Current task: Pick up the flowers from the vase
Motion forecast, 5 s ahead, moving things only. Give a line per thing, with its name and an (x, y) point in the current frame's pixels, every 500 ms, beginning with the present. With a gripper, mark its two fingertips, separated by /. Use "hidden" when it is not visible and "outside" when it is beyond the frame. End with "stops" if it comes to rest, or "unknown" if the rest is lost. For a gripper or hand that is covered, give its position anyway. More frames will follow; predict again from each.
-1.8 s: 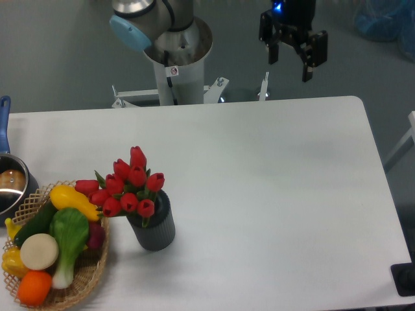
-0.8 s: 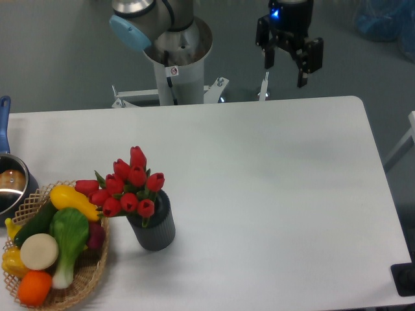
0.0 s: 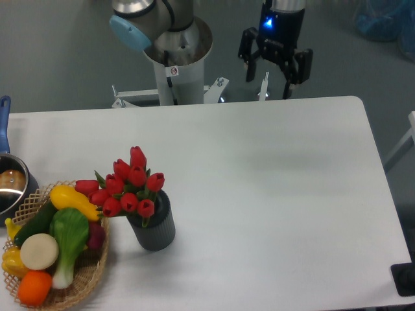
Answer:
gripper: (285, 97)/(251, 81) (266, 112)/(228, 96) (257, 129)/(220, 113) (239, 140)/(202, 120) (228, 157)/(194, 134) (221, 188)/(190, 164) (198, 202)/(172, 174) (181, 203)/(157, 174) (166, 204)/(144, 174) (162, 207)/(140, 176) (156, 214)/(135, 182)

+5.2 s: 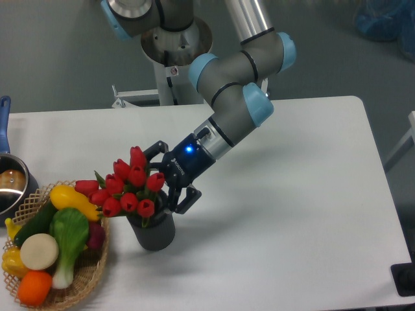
bouquet of red tulips: (126, 190) (126, 191) (126, 193) (127, 194) (128, 191) (128, 183) (127, 171) (124, 157) (120, 141) (120, 123) (135, 110)
gripper: (154, 215)/(133, 183) (146, 216)/(127, 185) (141, 215)/(129, 194) (140, 210)/(134, 200) (141, 209)/(134, 198) (139, 202)/(132, 191) (139, 193)/(132, 182) (134, 179)/(126, 168) (128, 166)/(119, 154) (125, 148)/(115, 136) (142, 136)/(131, 124)

